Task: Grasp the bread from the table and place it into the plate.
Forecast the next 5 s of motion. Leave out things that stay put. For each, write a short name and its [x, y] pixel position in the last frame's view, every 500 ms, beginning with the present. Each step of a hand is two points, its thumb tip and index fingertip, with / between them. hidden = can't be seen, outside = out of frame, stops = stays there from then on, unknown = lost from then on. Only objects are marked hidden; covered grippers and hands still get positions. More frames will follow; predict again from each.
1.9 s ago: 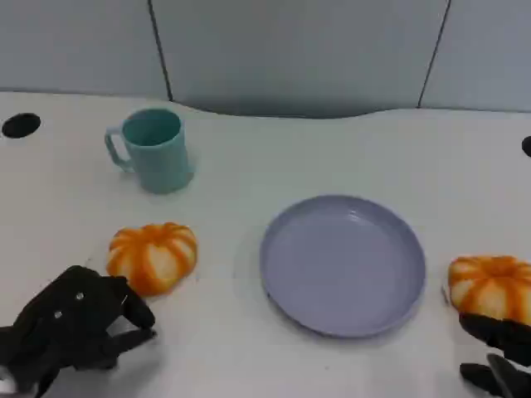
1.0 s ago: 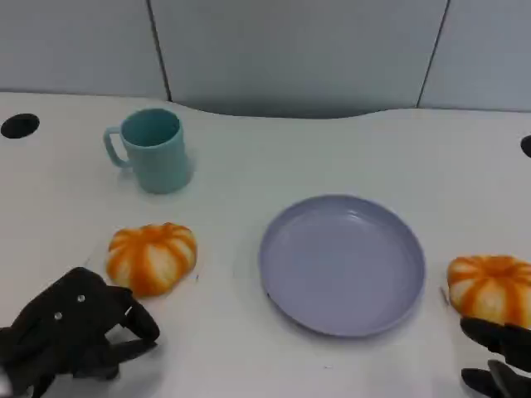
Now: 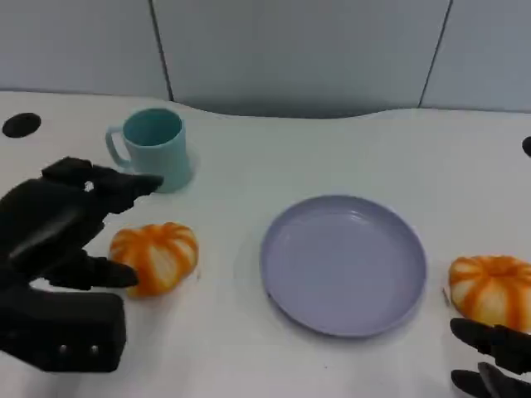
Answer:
orange striped bread bun: [152, 259] [152, 259] [152, 259] [151, 258] [146, 252] [145, 249] [145, 250] [146, 251] [171, 238] [233, 209] [295, 180]
left robot hand: [135, 279]/[161, 181] [139, 278]/[178, 186] [146, 290]/[193, 204] [150, 292]/[188, 220] [151, 289]/[177, 221] [149, 289]/[171, 220] [153, 284]/[169, 220] [158, 279]/[169, 220] [186, 266]/[194, 208] [244, 238]/[255, 178] [302, 211]/[315, 147]
right robot hand: [452, 376]/[451, 323] [452, 382]/[451, 331] [451, 386]/[450, 333] [452, 388]/[451, 335] [457, 390]/[456, 337] [458, 386]/[457, 334] [460, 383]/[461, 330] [462, 381]/[464, 328] [460, 381]/[462, 328] [455, 381]/[457, 329] [451, 381]/[453, 329]

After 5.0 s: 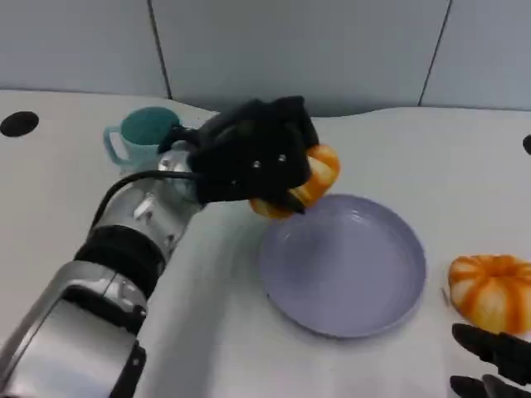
orange striped bread bun: [295, 180] [321, 239] [329, 268] stops
left robot hand: [302, 211]/[315, 147] [314, 272]/[346, 213] [314, 307]/[361, 247] [313, 298]/[365, 226] [306, 255]/[344, 167] [237, 240]/[265, 151] [185, 287]/[203, 227] [152, 323]/[163, 289] [148, 337]/[157, 320] [150, 334]/[160, 322] [153, 331]/[163, 323]
right robot hand: [451, 381]/[453, 329] [443, 385]/[444, 333] [440, 387]/[440, 335] [439, 388]/[439, 337] [441, 388]/[442, 337] [445, 384]/[446, 333] [447, 383]/[448, 333] [449, 383]/[450, 332] [452, 382]/[452, 332] [457, 383]/[458, 332] [463, 384]/[463, 332]

